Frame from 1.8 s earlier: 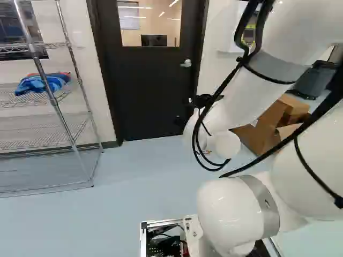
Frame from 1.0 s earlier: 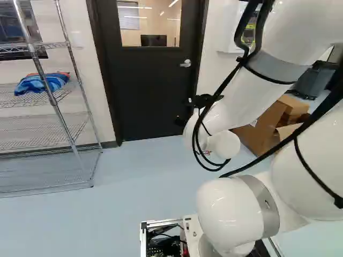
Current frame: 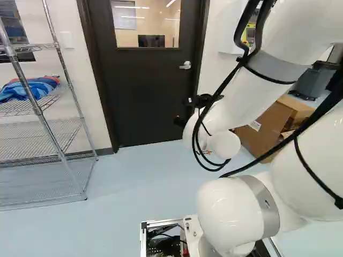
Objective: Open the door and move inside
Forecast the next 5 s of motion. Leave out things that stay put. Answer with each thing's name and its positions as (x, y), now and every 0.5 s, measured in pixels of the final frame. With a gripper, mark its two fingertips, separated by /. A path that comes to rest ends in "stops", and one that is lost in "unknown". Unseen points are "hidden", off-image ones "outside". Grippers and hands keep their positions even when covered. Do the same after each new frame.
black door with window: (148, 67) (148, 69) (153, 71) (156, 72) (158, 74) (157, 76) (157, 78) (155, 80) stops
robot's right gripper: (177, 116)/(200, 115) (177, 116)/(200, 115) (177, 116)/(200, 115) (177, 116)/(200, 115) (177, 116)/(200, 115) (177, 116)/(200, 115) (177, 116)/(200, 115) (177, 116)/(200, 115) (178, 116)/(201, 115) (180, 107)/(202, 107) (181, 98)/(203, 98)

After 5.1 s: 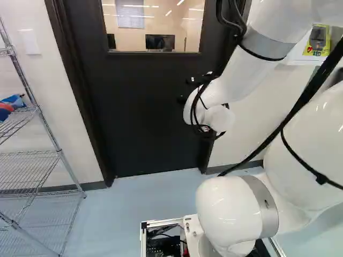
robot's right gripper: (181, 96)/(203, 96) (181, 88)/(203, 88) (181, 80)/(203, 80) (182, 75)/(203, 76) (184, 74)/(204, 74) (184, 76)/(203, 77) (183, 81)/(202, 82) (183, 87)/(201, 87) (182, 91)/(201, 91) (184, 90)/(203, 92) (190, 89)/(208, 93)

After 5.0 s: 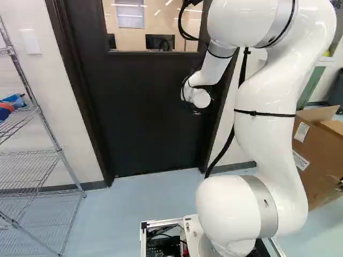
black door with window: (153, 80) (151, 78) (148, 77) (146, 76) (145, 76) (145, 76) (145, 76) (145, 76) (140, 74) (136, 73) (132, 72)
robot's right gripper: (190, 89)/(208, 93) (188, 87)/(205, 92) (183, 85)/(200, 89) (180, 83)/(196, 88) (178, 85)/(194, 89) (170, 88)/(187, 90) (160, 88)/(178, 88) (155, 86)/(172, 86) (150, 84)/(167, 84) (150, 85)/(166, 85) (153, 87)/(170, 87)

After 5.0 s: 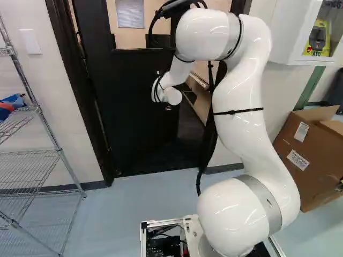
black door with window: (132, 72) (132, 72) (132, 72) (132, 72) (132, 72) (132, 72) (132, 73) (132, 74) (131, 76) (131, 78) (132, 81)
robot's right gripper: (153, 87)/(170, 87) (156, 89)/(174, 89) (157, 92)/(176, 91) (159, 95)/(178, 93) (165, 98)/(185, 96) (171, 100)/(192, 99) stops

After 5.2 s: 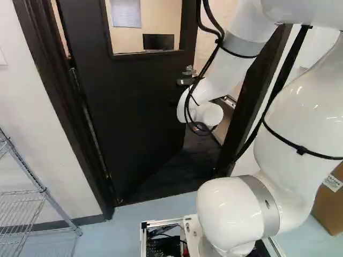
black door with window: (132, 82) (133, 84) (139, 85) (145, 85) (150, 86) (150, 86) (150, 86) (151, 86) (148, 85) (143, 84) (138, 83)
robot's right gripper: (172, 100)/(193, 99) (172, 100)/(193, 99) (172, 100)/(193, 99) (172, 100)/(193, 99) (172, 100)/(193, 99) (172, 100)/(192, 99) (171, 99)/(192, 98) (172, 97)/(192, 98) (171, 95)/(190, 97) (166, 93)/(185, 95) (160, 92)/(179, 94)

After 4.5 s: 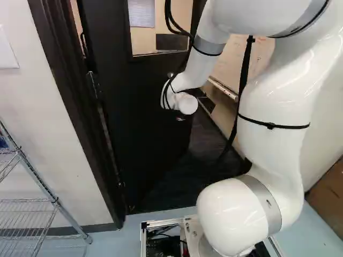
black door with window: (143, 84) (138, 83) (133, 82) (129, 82) (124, 82) (120, 83) (116, 84) (113, 85) (111, 86) (108, 87) (106, 88)
robot's right gripper: (166, 93)/(185, 95) (160, 92)/(179, 94) (154, 91)/(173, 92) (148, 91)/(166, 91) (142, 90)/(161, 90) (137, 90)/(155, 89) (130, 91)/(148, 88) (126, 92)/(143, 87) (122, 94)/(139, 88) (118, 95)/(135, 88) (116, 95)/(133, 88)

